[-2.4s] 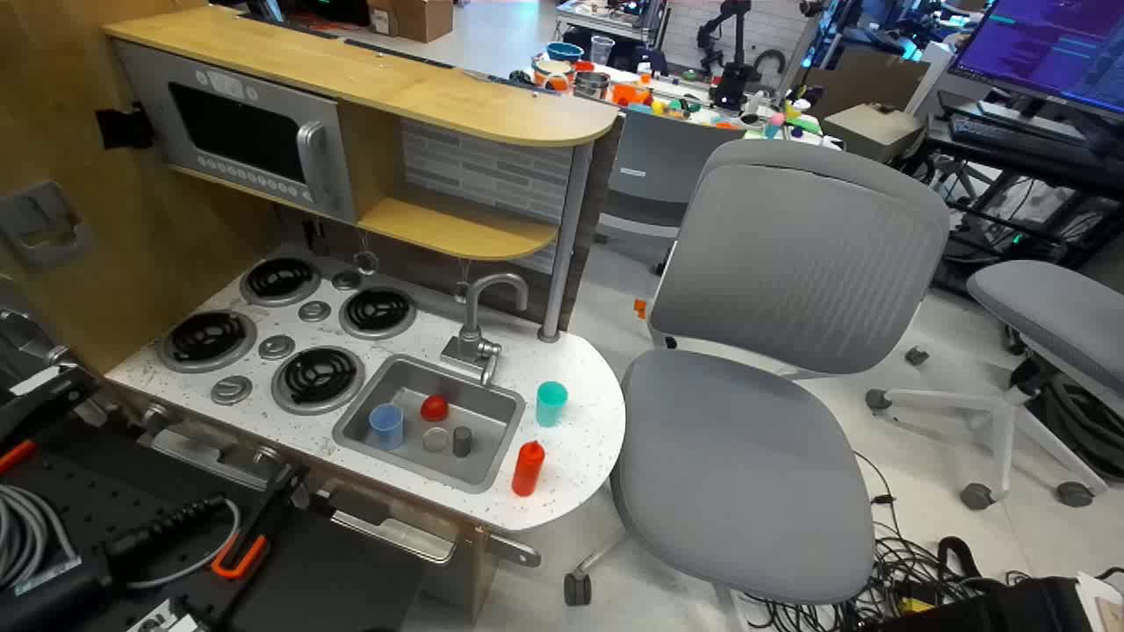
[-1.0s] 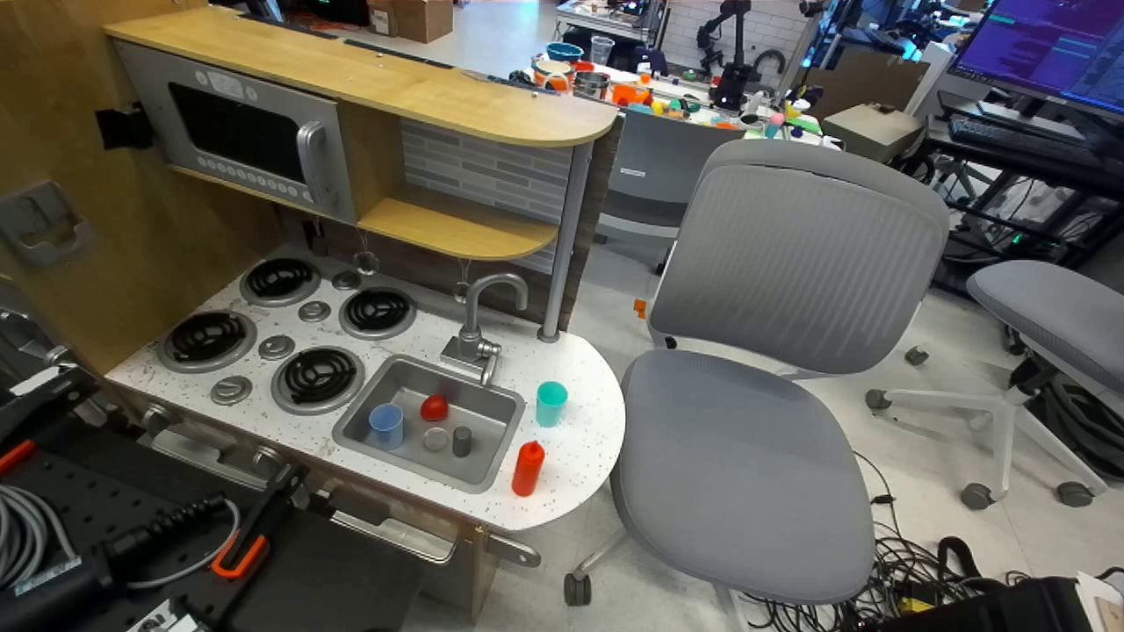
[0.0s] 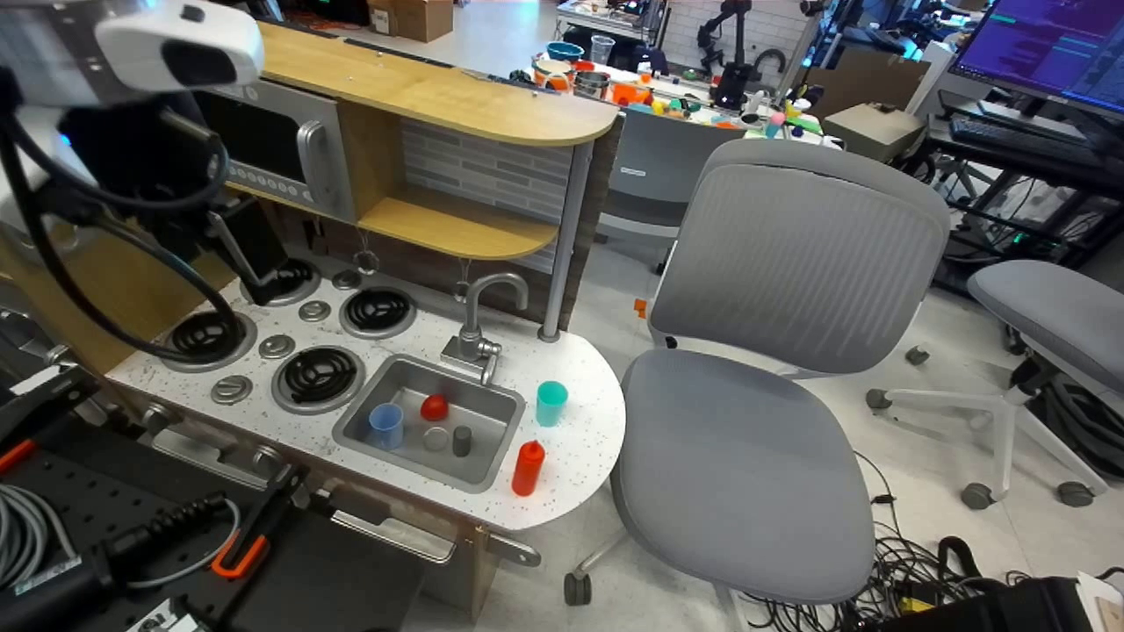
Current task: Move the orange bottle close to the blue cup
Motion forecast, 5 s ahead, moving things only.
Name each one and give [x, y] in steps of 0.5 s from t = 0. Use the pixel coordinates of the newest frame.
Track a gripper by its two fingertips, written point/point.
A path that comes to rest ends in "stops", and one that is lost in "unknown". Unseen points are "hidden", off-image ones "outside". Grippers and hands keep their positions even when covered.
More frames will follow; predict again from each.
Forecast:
gripper: [269, 295]/[195, 262] [333, 377]/[255, 351] [361, 399]/[283, 375] [435, 442]/[360, 420] [512, 486]/[443, 459] [539, 481]/[471, 454] [555, 508]/[492, 476] [578, 483]/[519, 452] [569, 456]/[513, 425] [549, 456]/[497, 422] [550, 459]/[497, 426]

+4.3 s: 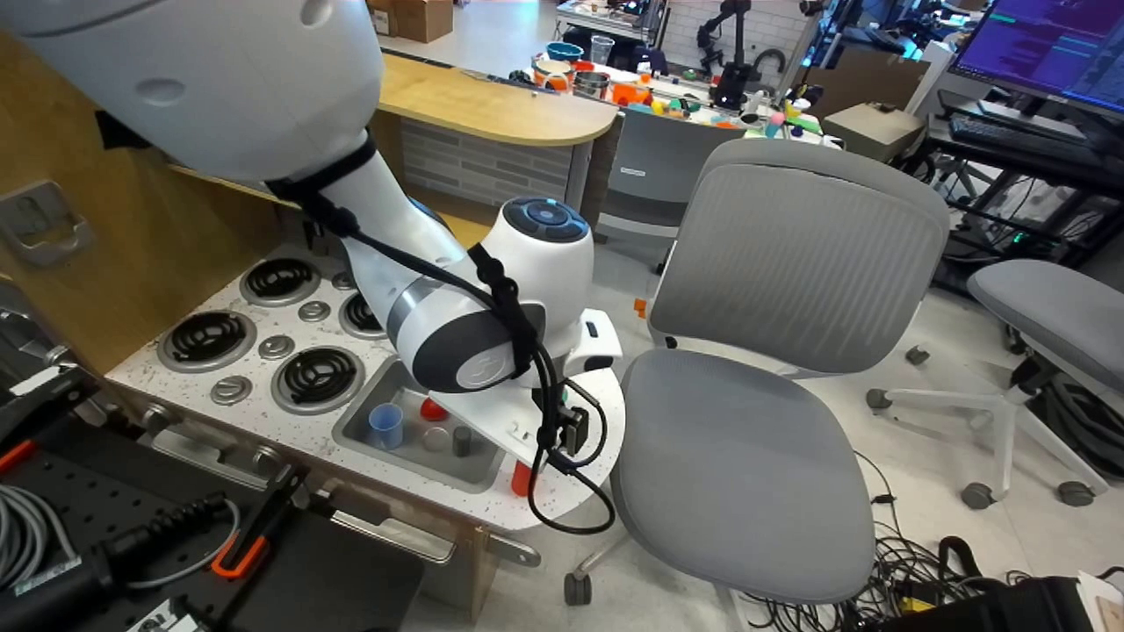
orange bottle: [527, 469] [527, 469] [527, 469] [528, 469] [529, 469] [536, 465] [554, 456] [578, 440] [576, 432] [567, 422] [564, 418]
gripper: [556, 450]/[503, 417] [549, 457]/[497, 424] [543, 468]/[491, 436] [545, 473]/[491, 444] [553, 472]/[504, 447] [541, 467]/[519, 455] [564, 456]/[541, 445] [590, 440]/[567, 429] [587, 437]/[565, 425] [577, 423]/[554, 406] [615, 397]/[567, 362]

